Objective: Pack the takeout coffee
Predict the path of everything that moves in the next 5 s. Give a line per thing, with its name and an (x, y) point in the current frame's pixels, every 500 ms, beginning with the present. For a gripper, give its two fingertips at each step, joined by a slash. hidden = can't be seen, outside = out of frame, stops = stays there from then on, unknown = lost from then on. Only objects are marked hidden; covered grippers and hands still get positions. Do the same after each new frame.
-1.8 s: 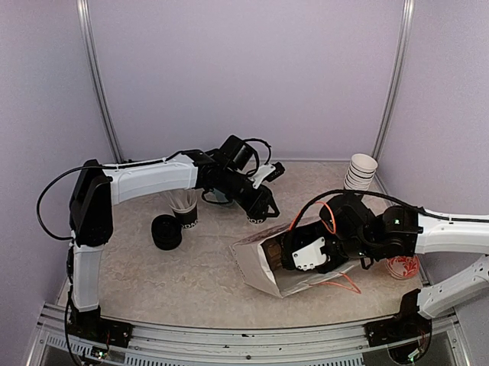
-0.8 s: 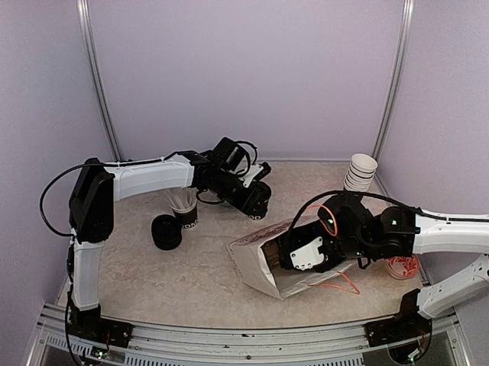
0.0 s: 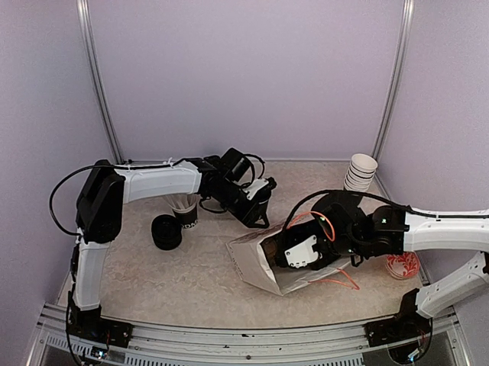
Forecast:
white paper bag with orange handles: (287, 257) (292, 261) (293, 265) (293, 265) (291, 265) (289, 264) (288, 261) (289, 260) (290, 259) (291, 256) (292, 254)
brown cardboard cup carrier: (284, 249) (287, 255) (289, 270) hidden hidden hidden hidden hidden hidden hidden hidden
robot's left gripper: (258, 220)/(267, 227) (268, 227)/(275, 235) (281, 242)/(286, 250) (267, 220)/(274, 228) (254, 181)/(263, 190) (252, 174)/(259, 183) (263, 193)/(265, 205) (259, 203)/(262, 216) (258, 203)/(262, 216) (286, 179)/(290, 187) (310, 194)/(310, 194)
robot's right gripper: (303, 254)/(296, 229) (308, 257)/(299, 232) (314, 273)/(301, 248) (312, 277)/(298, 255) (306, 276)/(294, 254) (304, 275)/(295, 252) (303, 274)/(293, 250) (303, 272)/(288, 242) (302, 264)/(285, 229) (306, 226)/(290, 183) (341, 151)/(349, 116)

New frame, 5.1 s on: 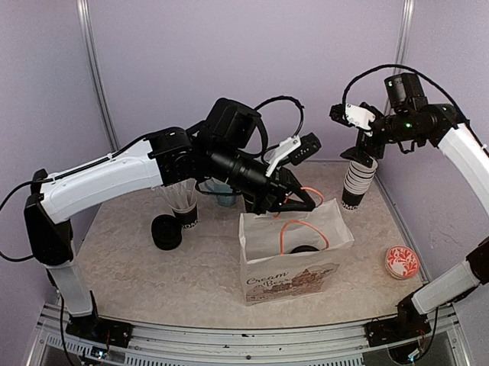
white paper bag with orange handles: (292, 254) (303, 273) (305, 284) (295, 264) (289, 250) (289, 250) (289, 250) (305, 245) (328, 236) (331, 236) (333, 235)
black lidded coffee cup: (304, 263) (310, 275) (312, 280) hidden hidden hidden hidden hidden hidden hidden hidden
robot's left gripper: (313, 207)/(313, 207) (330, 281)/(330, 282) (346, 291)/(346, 292) (315, 198)/(315, 198) (322, 189)/(322, 190) (282, 184)/(296, 206) (252, 171)/(270, 194) (219, 147)/(242, 160) (244, 172)/(266, 184) (244, 175)/(270, 186) (248, 184)/(270, 193)
robot's right gripper: (341, 155)/(349, 122) (337, 171)/(345, 140) (339, 179)/(345, 147) (339, 187)/(347, 156) (340, 185)/(349, 155) (337, 184)/(334, 154) (308, 204)/(301, 179) (306, 201)/(306, 200) (344, 190)/(344, 190) stops

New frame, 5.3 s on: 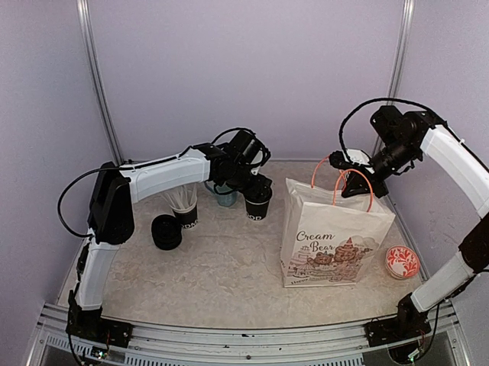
white paper bag with orange handles: (334, 235) (333, 235) (332, 236) (331, 237) (330, 237) (329, 237) (327, 239) (320, 244) (311, 247) (308, 247) (307, 246)
black lidded coffee cup: (258, 201) (260, 198) (259, 198) (259, 198) (259, 198) (260, 199) (253, 214) (238, 247) (228, 272) (225, 278) (226, 278)
robot's left gripper: (248, 186)/(268, 195) (250, 188)/(268, 196) (242, 180)/(264, 191) (242, 179)/(266, 191) (246, 182)/(269, 193) (250, 185)/(269, 194) (244, 196)/(262, 207) (228, 228)/(245, 243) (212, 252)/(233, 271) (210, 257)/(232, 277) (215, 260)/(234, 278)
robot's right gripper: (344, 195)/(344, 195) (343, 196)/(343, 196) (341, 195)/(341, 195) (340, 196)/(340, 196) (340, 196)/(340, 196) (338, 197)/(338, 197) (336, 198)/(336, 198) (326, 202)/(326, 201) (318, 197)/(317, 197) stops

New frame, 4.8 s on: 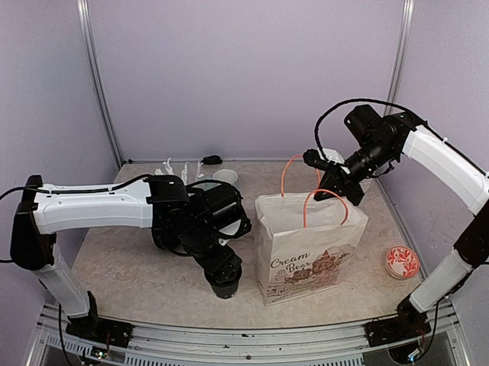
white paper bag with orange handles: (307, 246) (307, 246) (307, 246) (307, 246) (306, 247) (306, 247) (297, 238) (292, 233) (287, 231) (285, 232) (283, 245)
black lidded coffee cup: (225, 278) (228, 279) (228, 279) (227, 279) (227, 279) (226, 277) (220, 258) (215, 199) (240, 183) (263, 200) hidden
robot's left gripper: (212, 259)/(234, 278) (216, 260)/(236, 278) (214, 250)/(236, 269) (214, 258)/(237, 279) (216, 261)/(236, 280) (215, 260)/(236, 281) (212, 255)/(231, 272) (192, 182)/(218, 194) (202, 132)/(229, 142) (242, 181)/(265, 201) (246, 207)/(265, 233)
robot's right gripper: (315, 198)/(315, 198) (315, 199)/(315, 198) (315, 199)/(315, 199) (315, 199)/(315, 199) (314, 200)/(314, 200) (312, 200)/(312, 199) (312, 195)/(312, 194) (310, 190)/(310, 190) (309, 190)/(309, 190) (304, 193)/(304, 192) (303, 198)/(302, 195)

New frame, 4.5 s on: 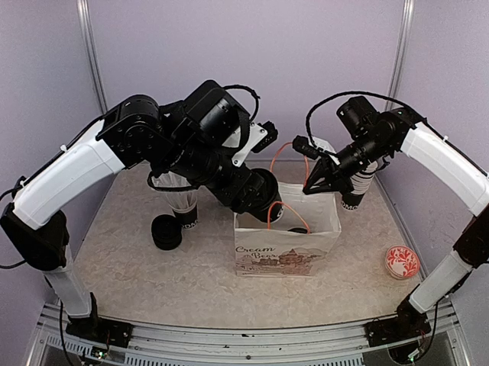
white paper bag with orange handles: (285, 231) (283, 244) (281, 257) (280, 270) (272, 282) (273, 275) (273, 271) (272, 269) (277, 260) (280, 255) (280, 255)
black lidded coffee cup: (298, 246) (297, 253) (297, 261) (296, 269) (292, 277) (292, 275) (291, 275) (291, 272) (295, 266) (297, 263) (297, 262)
robot's left gripper: (242, 180)/(265, 200) (247, 205)/(265, 231) (237, 230)/(255, 258) (232, 245)/(250, 275) (232, 252)/(248, 282) (242, 248)/(254, 278) (245, 247)/(255, 278) (241, 239)/(252, 270) (248, 230)/(261, 258) (251, 229)/(267, 256) (250, 229)/(266, 255)
robot's right gripper: (304, 192)/(304, 191) (302, 197)/(302, 196) (310, 177)/(306, 167) (279, 190)/(279, 186) (275, 213)/(276, 211) (272, 225)/(273, 223) (269, 236)/(270, 233) (289, 207)/(289, 202) (325, 180)/(318, 167) (310, 214)/(298, 201) (311, 217)/(294, 206)

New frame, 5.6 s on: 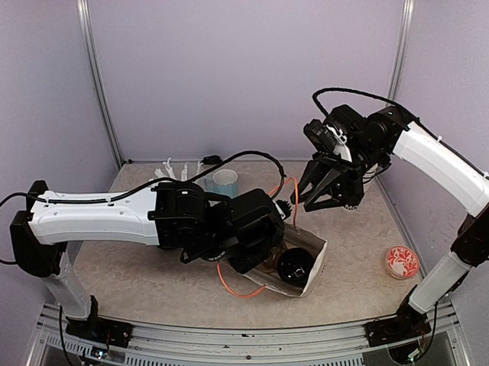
white paper bag with orange handles: (277, 255) (273, 258) (272, 259) (268, 262) (261, 262) (256, 265) (252, 269) (251, 270) (251, 276) (252, 284) (254, 287)
black lidded coffee cup: (295, 265) (290, 268) (290, 268) (287, 267) (282, 263) (278, 264) (276, 267) (276, 271) (277, 275) (280, 281) (281, 283)
robot's left gripper: (242, 227)/(261, 252) (230, 222)/(249, 250) (234, 226)/(247, 258) (242, 230)/(252, 262) (242, 235)/(251, 268) (235, 244)/(239, 278) (232, 250)/(231, 282) (238, 251)/(234, 282) (239, 254)/(235, 285) (239, 259)/(234, 289) (240, 261)/(234, 290)
robot's right gripper: (306, 206)/(294, 200) (308, 196)/(298, 191) (319, 228)/(303, 213) (326, 256)/(314, 232) (314, 233)/(310, 214) (299, 216)/(295, 203) (278, 213)/(278, 207) (258, 225)/(259, 219) (258, 251)/(256, 245) (257, 253)/(253, 248) (256, 255)/(252, 250)

